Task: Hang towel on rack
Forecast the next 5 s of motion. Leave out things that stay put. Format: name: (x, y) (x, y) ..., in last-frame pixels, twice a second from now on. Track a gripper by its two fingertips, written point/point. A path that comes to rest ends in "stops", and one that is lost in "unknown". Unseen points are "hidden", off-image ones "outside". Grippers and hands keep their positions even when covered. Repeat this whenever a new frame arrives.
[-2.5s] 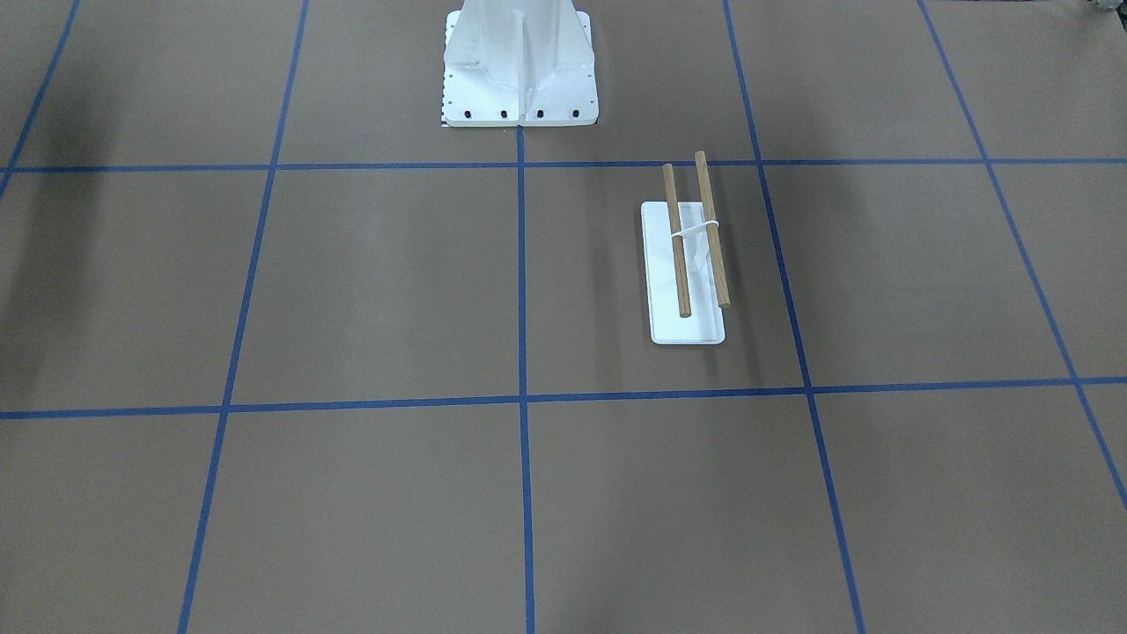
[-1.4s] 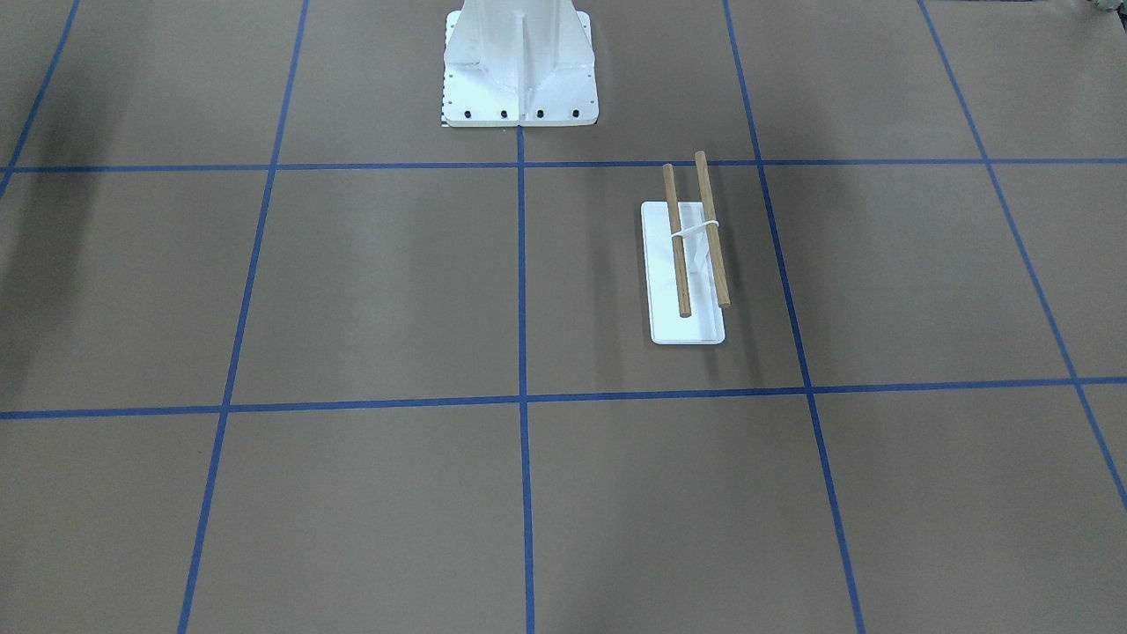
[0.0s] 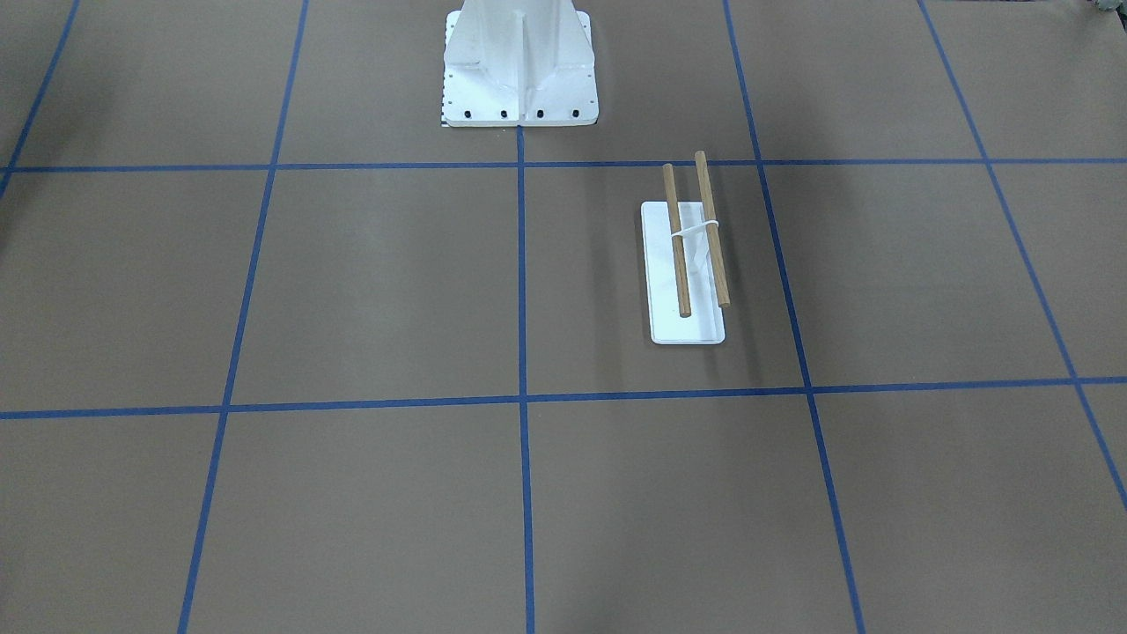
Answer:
robot's left gripper: outside outside outside outside outside outside outside outside outside outside outside/(1125, 229)

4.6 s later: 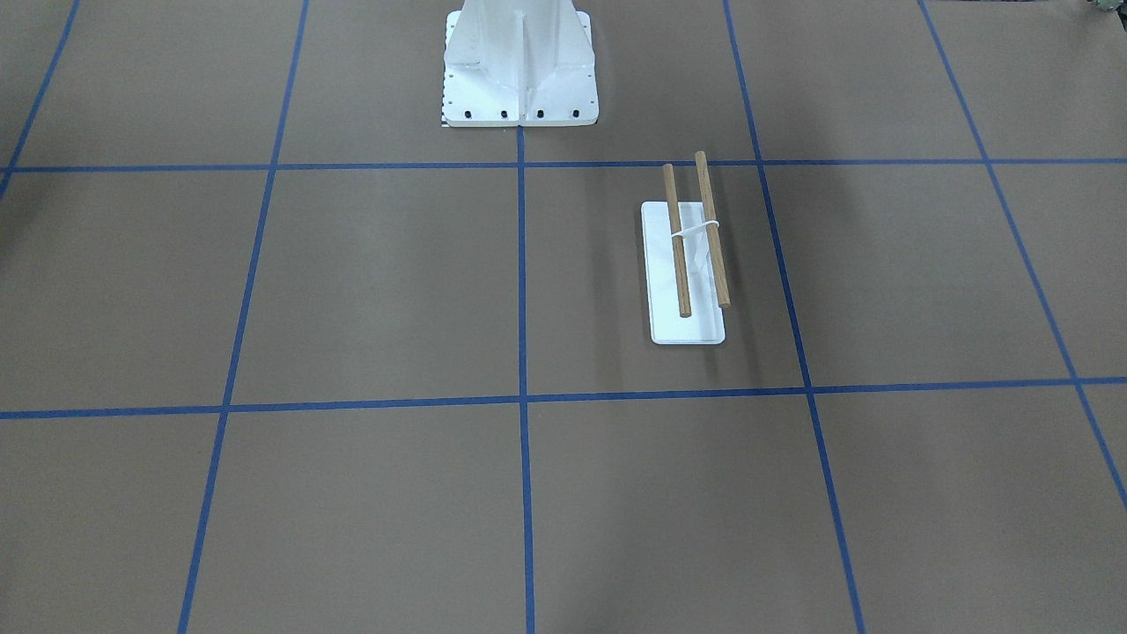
grey and blue towel: hidden hidden (89, 402) (257, 377) (371, 357) (436, 343) (500, 329) (504, 314) (504, 301) stops
robot's left gripper: outside outside/(1102, 242) (1028, 292)/(980, 277) (836, 309)/(781, 287) (688, 268)/(652, 267) (579, 244)/(567, 256) (564, 246)/(557, 261) (566, 252)/(568, 266) (562, 251)/(570, 267) stops
robot's right gripper: outside outside (90, 369)/(88, 367) (284, 342)/(282, 340) (408, 320)/(406, 319) (475, 306)/(473, 305) (517, 291)/(515, 289) (517, 272)/(515, 271) (518, 264)/(516, 263) (520, 264)/(518, 263) (534, 246)/(532, 245)

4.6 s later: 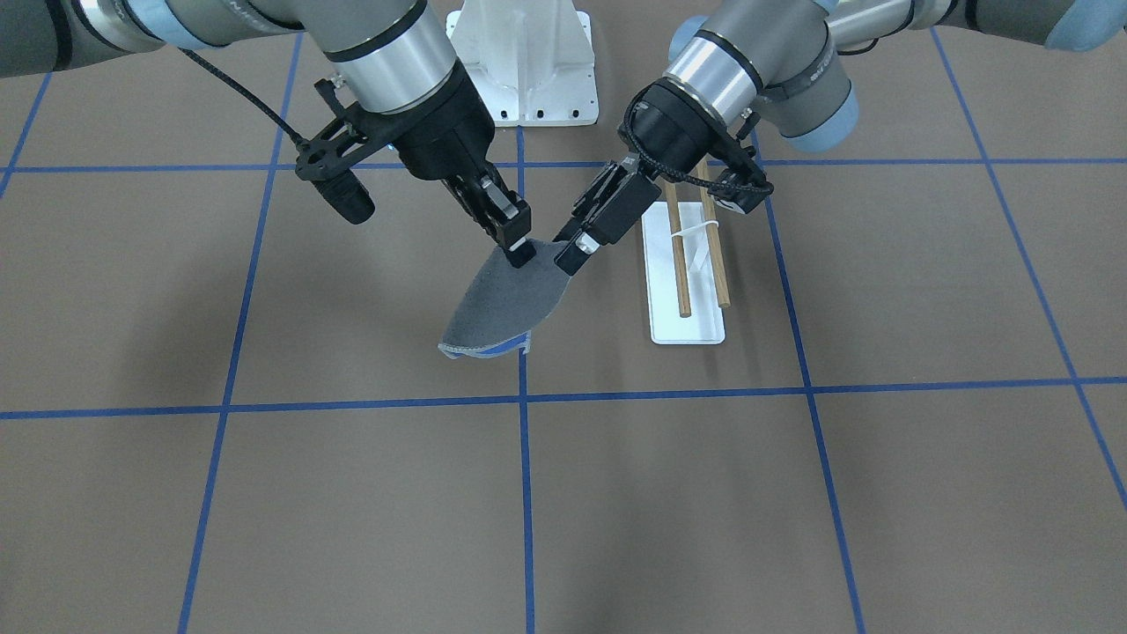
grey and blue towel: (507, 301) (514, 296) (521, 290) (530, 284) (565, 268) (599, 252) (638, 240) (693, 244) (707, 247) stops
robot's left gripper: (557, 254)/(564, 268) (554, 258)/(559, 267) (555, 263)/(556, 264) (559, 265)/(559, 266) (577, 274)/(576, 274) (578, 234)/(576, 234) (654, 202)/(653, 201) (715, 208)/(714, 207) (774, 208)/(773, 207) (789, 218)/(788, 217) (800, 233)/(789, 225)
robot's right gripper: (525, 261)/(523, 260) (532, 242)/(530, 240) (526, 237)/(524, 236) (526, 244)/(508, 231) (464, 235)/(421, 206) (411, 243)/(369, 215) (349, 261)/(310, 232) (271, 293)/(230, 263) (220, 312)/(178, 281) (192, 320)/(150, 287) (175, 322)/(130, 291)

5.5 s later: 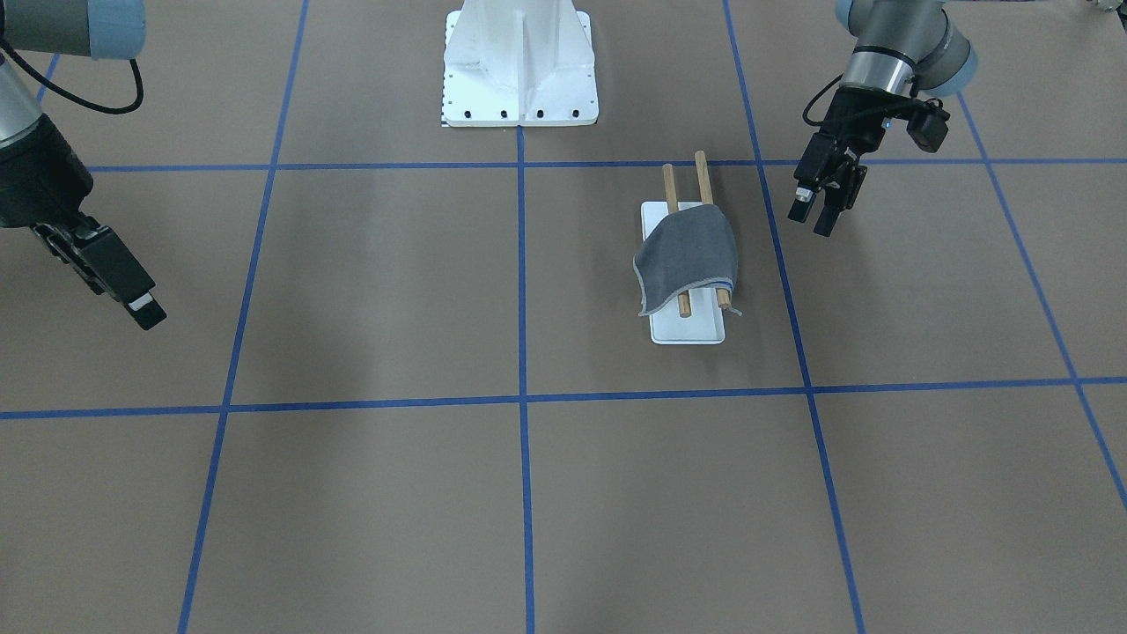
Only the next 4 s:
robot's left gripper: (818, 236)/(794, 222) (900, 265)/(858, 252) (1107, 302)/(1035, 303) outside/(1125, 258) outside outside outside outside outside/(1125, 265)
robot's right gripper: (155, 324)/(109, 292) (92, 325)/(30, 301) outside outside outside outside outside outside outside

